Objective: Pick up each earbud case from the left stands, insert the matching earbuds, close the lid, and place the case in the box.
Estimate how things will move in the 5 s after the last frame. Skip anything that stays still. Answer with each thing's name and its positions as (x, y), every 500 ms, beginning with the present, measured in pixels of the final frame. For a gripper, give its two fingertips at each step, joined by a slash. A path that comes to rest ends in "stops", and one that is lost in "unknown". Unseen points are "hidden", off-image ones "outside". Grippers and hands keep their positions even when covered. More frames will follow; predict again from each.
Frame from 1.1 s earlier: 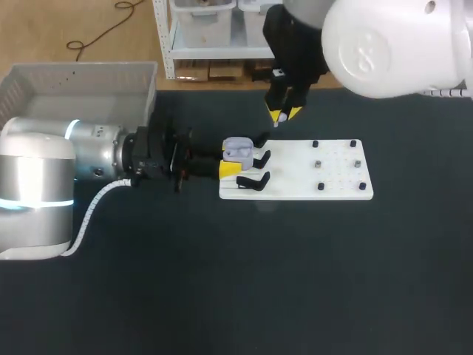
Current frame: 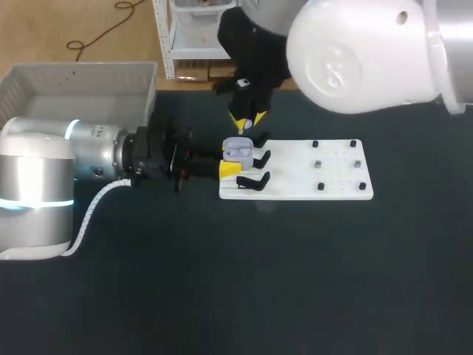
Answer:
lavender earbud: (246, 125) (242, 133) (238, 141) (234, 146) (233, 148) (232, 149) (231, 152) (232, 151) (232, 148) stops
robot's right gripper: (242, 125)/(250, 122) (232, 141)/(240, 138) (231, 145)/(239, 143) (229, 147)/(237, 144) (228, 147)/(236, 144) (227, 147)/(235, 145) (225, 155)/(233, 151) (227, 155)/(235, 151) (233, 140)/(241, 137) (225, 142)/(233, 139) (224, 147)/(232, 144)

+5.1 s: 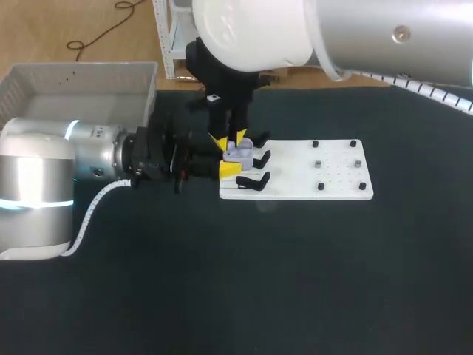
robot's left gripper: (241, 155)/(241, 165) (241, 155)/(241, 165) (241, 155)/(241, 165) (241, 155)/(240, 165) (241, 155)/(240, 164) (241, 155)/(240, 165) (241, 155)/(240, 164) (242, 155)/(241, 165) (242, 155)/(241, 165) (242, 157)/(241, 166) (234, 149)/(234, 156)
robot's right gripper: (225, 148)/(233, 145) (229, 150)/(237, 147) (229, 150)/(237, 147) (229, 149)/(237, 146) (229, 148)/(236, 144) (227, 149)/(235, 146) (223, 153)/(236, 147) (219, 129)/(264, 116) (244, 129)/(291, 123) (239, 145)/(286, 137) (243, 93)/(295, 84)

